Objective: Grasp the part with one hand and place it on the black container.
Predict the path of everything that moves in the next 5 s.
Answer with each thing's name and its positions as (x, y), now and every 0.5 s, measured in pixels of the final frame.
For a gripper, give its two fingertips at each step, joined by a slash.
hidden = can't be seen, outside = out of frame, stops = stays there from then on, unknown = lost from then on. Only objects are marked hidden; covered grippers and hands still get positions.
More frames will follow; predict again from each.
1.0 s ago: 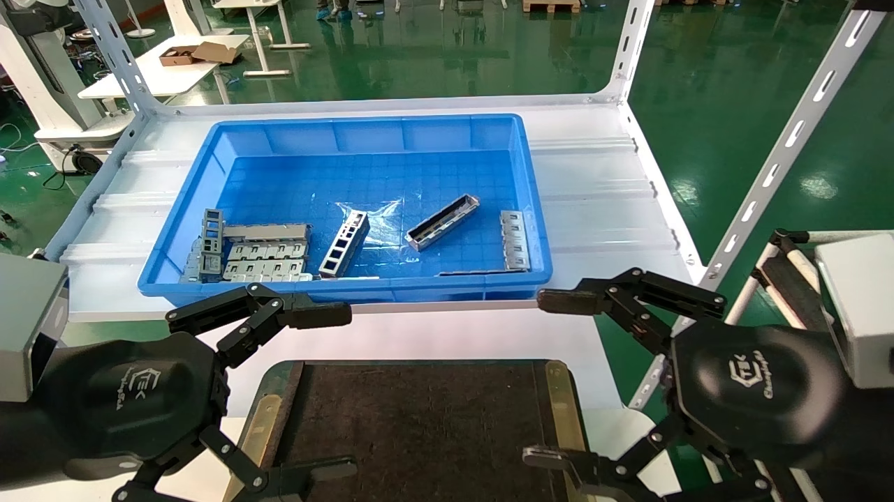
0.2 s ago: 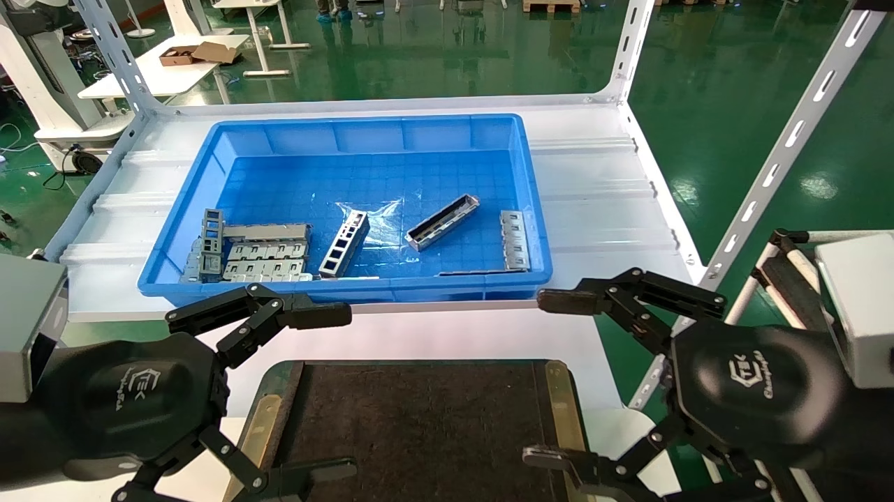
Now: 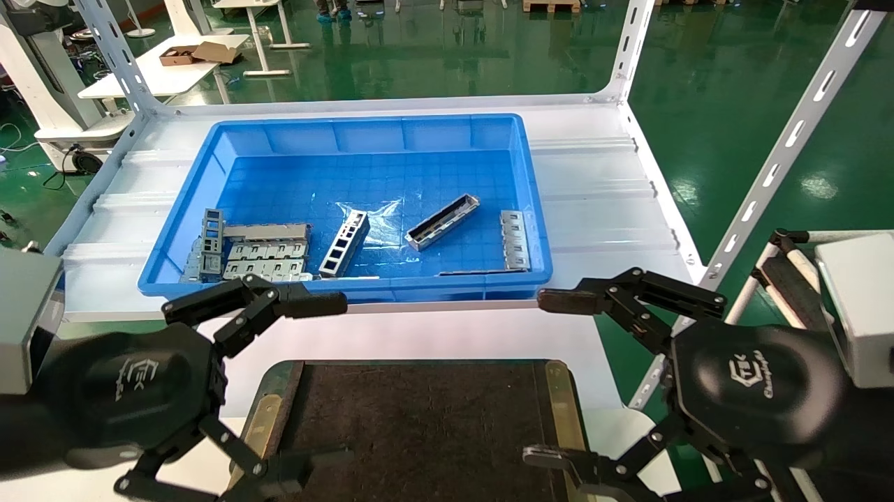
silver metal bracket: (443, 222) (443, 222) (443, 222) (443, 222) (443, 222) (443, 222) (443, 222) (445, 217) (449, 205) (457, 211) (461, 239)
robot's left gripper: (334, 435)/(330, 315) (370, 355)/(351, 267) (424, 237)/(392, 178) (451, 193)/(415, 150) (463, 215)/(428, 177) (459, 230)/(424, 196) (451, 234)/(420, 207) (444, 235)/(424, 219) (446, 219)/(436, 212) (454, 203)/(446, 193) (452, 254)/(445, 241)
robot's right gripper: (537, 456)/(537, 298) (537, 456)/(537, 298) (537, 456)/(537, 298) (537, 456)/(537, 298) (537, 456)/(537, 298) (537, 455)/(537, 298) (528, 441)/(530, 306) (512, 407)/(515, 329) (506, 376)/(507, 354) (506, 369)/(506, 361) (506, 369)/(506, 361)

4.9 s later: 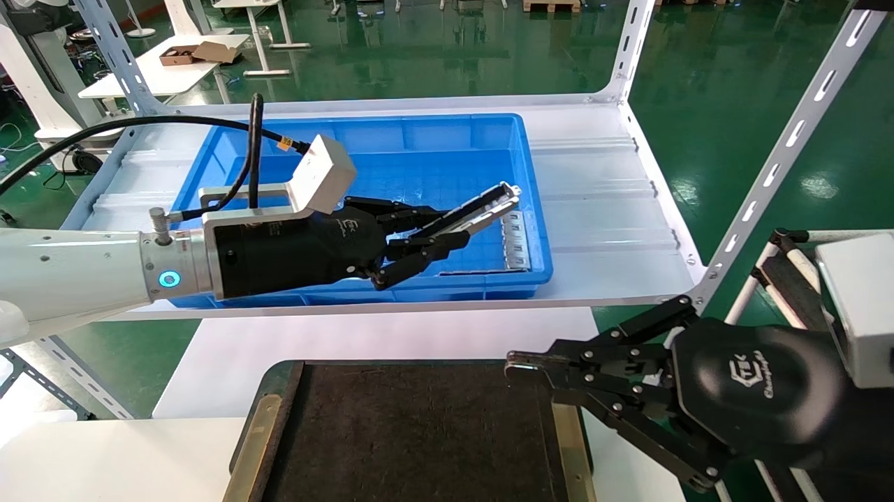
silver metal bracket: (464, 219) (451, 319) (436, 401) (426, 442) (421, 408) (420, 402) (420, 406) (419, 410) stops
robot's left gripper: (453, 239)/(445, 226) (439, 342)/(433, 325) (425, 445)/(419, 429) (423, 462)/(414, 452) (422, 423)/(412, 421) (423, 415)/(413, 415) (423, 416)/(413, 418) (421, 421)/(411, 422) (425, 423)/(409, 425) (432, 411)/(402, 409) (435, 436)/(395, 416)
robot's right gripper: (506, 369)/(506, 361) (506, 369)/(506, 361) (506, 369)/(506, 361) (506, 369)/(506, 361) (506, 369)/(506, 361) (506, 369)/(506, 361) (506, 369)/(506, 361) (506, 369)/(506, 361) (507, 381)/(508, 351) (515, 415)/(518, 323) (531, 446)/(532, 303)

